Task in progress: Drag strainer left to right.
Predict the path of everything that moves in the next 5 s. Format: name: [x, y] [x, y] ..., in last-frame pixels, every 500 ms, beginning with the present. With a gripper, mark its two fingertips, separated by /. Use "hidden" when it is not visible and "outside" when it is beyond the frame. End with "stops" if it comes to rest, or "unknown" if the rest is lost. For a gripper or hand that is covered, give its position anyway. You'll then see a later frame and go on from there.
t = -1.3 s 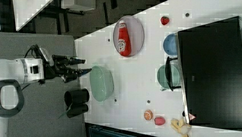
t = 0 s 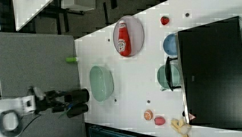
green oval strainer: [101, 83] [101, 83] [102, 84] [103, 85] [105, 86] [108, 85] [114, 84] [120, 83] [127, 80] [135, 79] [140, 79]
black robot gripper: [70, 93]/[73, 105] [83, 89]/[86, 101] [94, 85]/[97, 98] [103, 82]/[105, 95] [107, 79]/[110, 94] [110, 78]/[113, 93] [117, 76]/[119, 92] [124, 74]/[126, 91] [132, 72]/[133, 89] [142, 70]/[144, 88] [149, 69]/[151, 88]

